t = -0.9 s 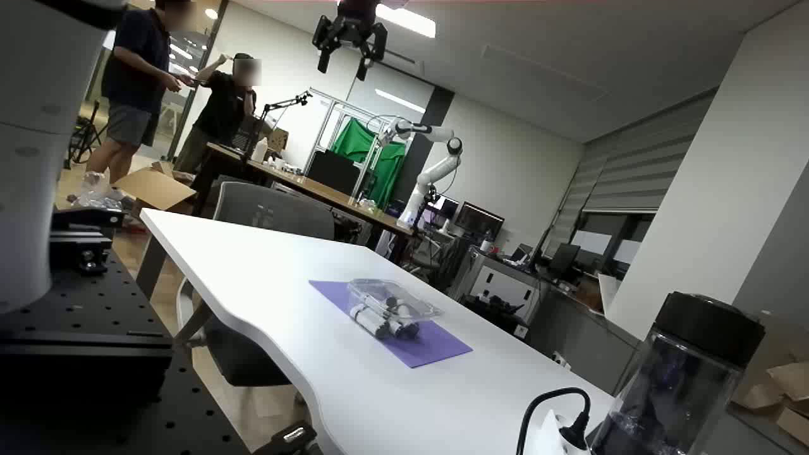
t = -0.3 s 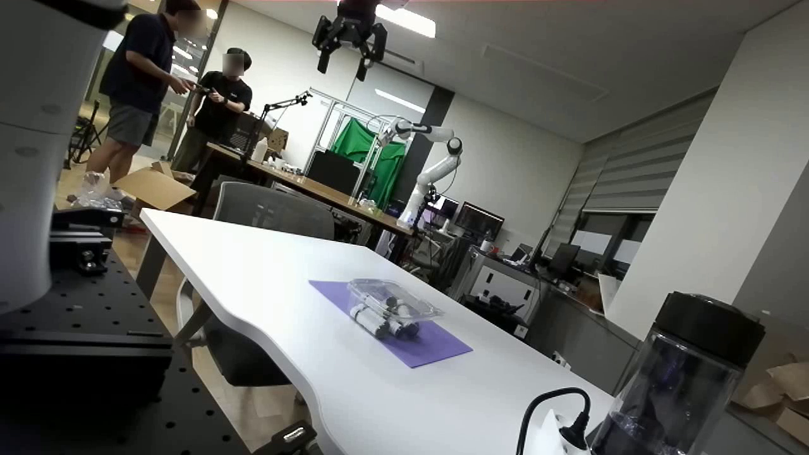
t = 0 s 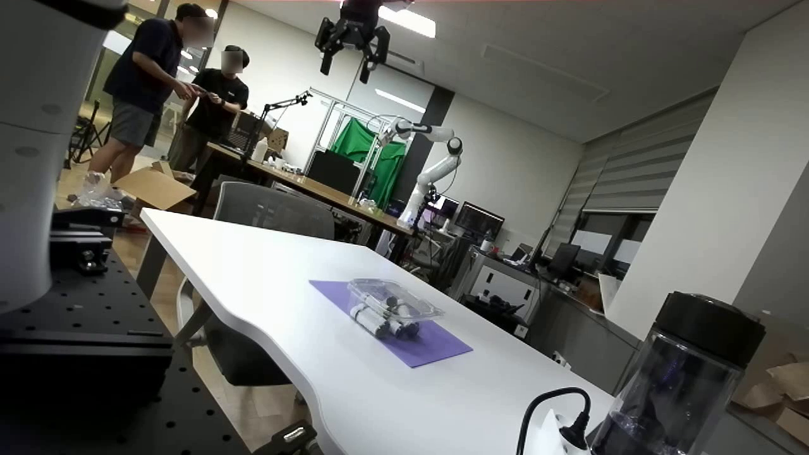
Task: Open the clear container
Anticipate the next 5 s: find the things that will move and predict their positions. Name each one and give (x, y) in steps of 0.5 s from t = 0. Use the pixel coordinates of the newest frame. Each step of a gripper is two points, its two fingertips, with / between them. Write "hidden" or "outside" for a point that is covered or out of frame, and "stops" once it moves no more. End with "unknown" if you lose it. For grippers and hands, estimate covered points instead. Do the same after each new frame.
gripper: (362, 82)/(326, 74) (402, 152)/(370, 133) (432, 207)/(402, 185) (432, 205)/(403, 184) (461, 215)/(430, 193) (513, 256)/(481, 229) (494, 281)/(471, 247) (491, 286)/(469, 252) (489, 287)/(467, 253) (474, 305)/(454, 270) (462, 318)/(443, 284)

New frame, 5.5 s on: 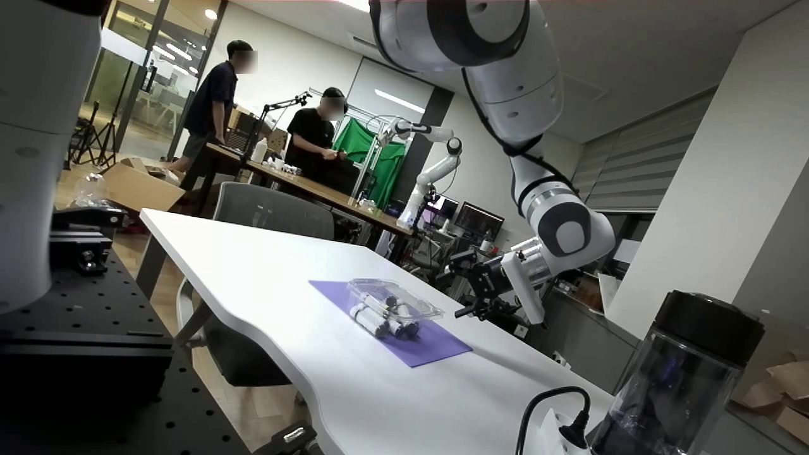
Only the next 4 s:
clear plastic lid: (396, 298) (396, 298) (396, 298) (389, 294) (389, 288) (388, 266) (371, 267) (353, 271) (340, 273)
gripper: (455, 314)/(437, 282) (446, 313)/(430, 281) (441, 314)/(425, 281) (435, 306)/(422, 271) (434, 299)/(423, 262) (421, 265)/(422, 223) (410, 245)/(422, 205) (385, 243)/(396, 207) (372, 235)/(374, 202)

